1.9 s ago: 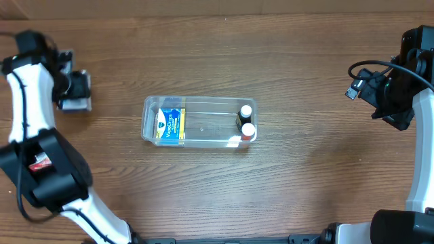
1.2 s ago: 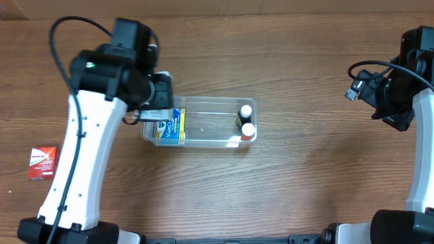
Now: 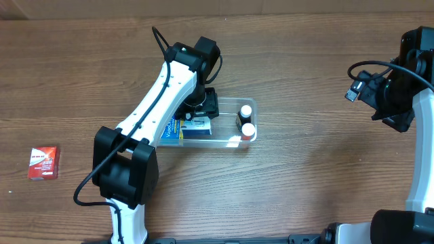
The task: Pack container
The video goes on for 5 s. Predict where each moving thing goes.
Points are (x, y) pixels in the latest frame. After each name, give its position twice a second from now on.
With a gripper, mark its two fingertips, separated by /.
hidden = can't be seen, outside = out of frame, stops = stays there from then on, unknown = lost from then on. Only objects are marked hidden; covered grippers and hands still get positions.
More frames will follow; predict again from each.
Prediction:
white and blue box: (197, 119) (206, 125) (206, 125) (206, 125) (202, 125) (199, 125) stops
robot's left gripper: (187, 120)/(210, 117) (186, 120)/(212, 117) (203, 115)/(206, 115) (202, 126)/(206, 127) (196, 130)/(199, 131) (191, 130)/(195, 131) (189, 115)/(195, 116) (71, 106)/(112, 93) (5, 163)/(41, 131) (32, 172)/(69, 146) (42, 160)/(80, 152)

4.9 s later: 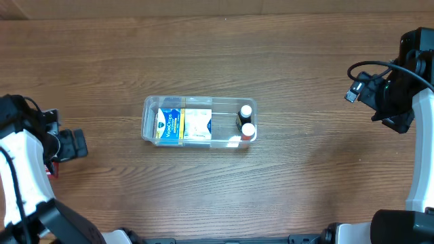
red medicine box: (43, 163) (43, 163) (43, 163) (45, 162) (47, 162) (50, 151) (69, 117) (142, 104) (191, 94) (208, 107) (216, 118)
robot's left gripper: (49, 161)/(85, 151) (14, 176)/(53, 167) (18, 171)/(55, 166) (28, 164)/(61, 159) (38, 163)/(63, 159) (41, 160)/(63, 155) (55, 113)/(79, 113) (129, 104)/(150, 107) (184, 91)/(205, 93) (203, 108)/(222, 108) (210, 117)/(228, 118)

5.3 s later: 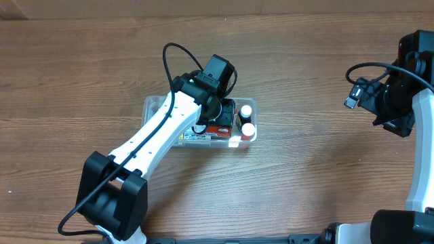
robot's left gripper: (213, 119)/(230, 120) (214, 118)/(231, 118) (213, 118)/(234, 119) (211, 118)/(236, 119) (191, 112)/(219, 115) (74, 87)/(114, 72) (64, 100)/(101, 82) (64, 133)/(104, 115) (79, 172)/(117, 154) (83, 181)/(121, 164) (83, 182)/(121, 164)
robot's right gripper: (347, 106)/(384, 126) (347, 106)/(384, 126) (347, 107)/(384, 126) (347, 107)/(384, 126) (347, 106)/(384, 125) (310, 67)/(347, 77) (303, 54)/(340, 62) (323, 85)/(362, 95) (316, 136)/(352, 145) (315, 136)/(352, 145) (310, 135)/(345, 136)

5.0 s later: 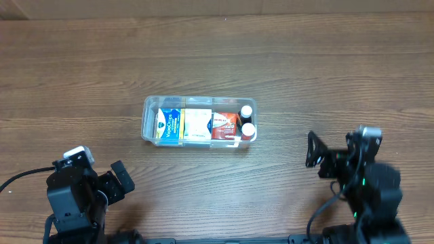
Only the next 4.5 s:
robot's left gripper: (83, 182)/(121, 164) (83, 182)/(121, 164) (83, 182)/(121, 164) (83, 182)/(121, 164) (89, 177)/(128, 163) (101, 140)/(138, 134) (111, 146)/(146, 141) stops
robot's right gripper: (310, 135)/(345, 136) (305, 137)/(343, 129) (300, 141)/(336, 133) stops

